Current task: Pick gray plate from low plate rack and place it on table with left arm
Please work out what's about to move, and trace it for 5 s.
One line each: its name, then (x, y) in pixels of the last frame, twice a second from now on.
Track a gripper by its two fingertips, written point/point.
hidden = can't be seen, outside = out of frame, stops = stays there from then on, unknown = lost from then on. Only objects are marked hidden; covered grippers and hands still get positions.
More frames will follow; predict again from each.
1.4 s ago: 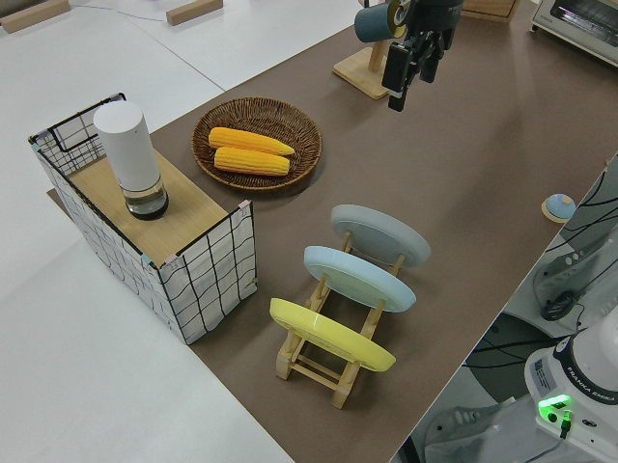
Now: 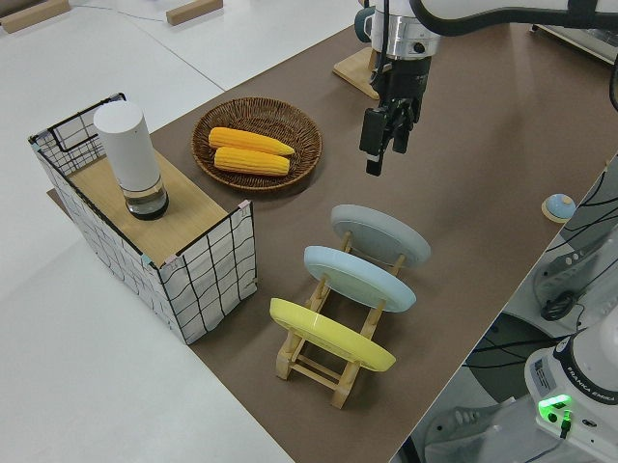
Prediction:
gray plate: (380, 236) (380, 236) (380, 236) (380, 236) (379, 232) (379, 226) (394, 195) (410, 164) (419, 150) (420, 161) (422, 172)
black robot gripper: (373, 174)/(399, 151) (372, 201)/(397, 179) (371, 229)/(395, 207) (372, 238)/(385, 220) (373, 231)/(382, 217) (376, 221)/(381, 210) (392, 194)/(396, 184) (408, 166)/(411, 157) (418, 155)/(420, 147) (418, 169)/(421, 162) (420, 183)/(421, 176)

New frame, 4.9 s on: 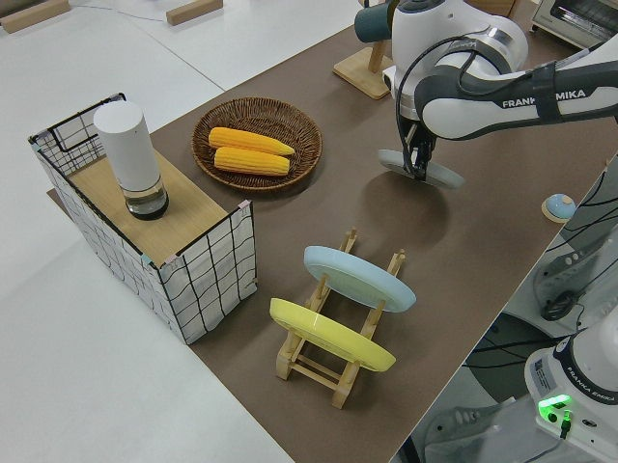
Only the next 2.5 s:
gray plate: (421, 170) (425, 179) (430, 188) stops
black robot gripper: (419, 179)/(421, 173) (424, 192)/(423, 185) (430, 205)/(424, 198) (424, 189)/(423, 177) (411, 154)/(420, 134) (398, 119)/(417, 91)

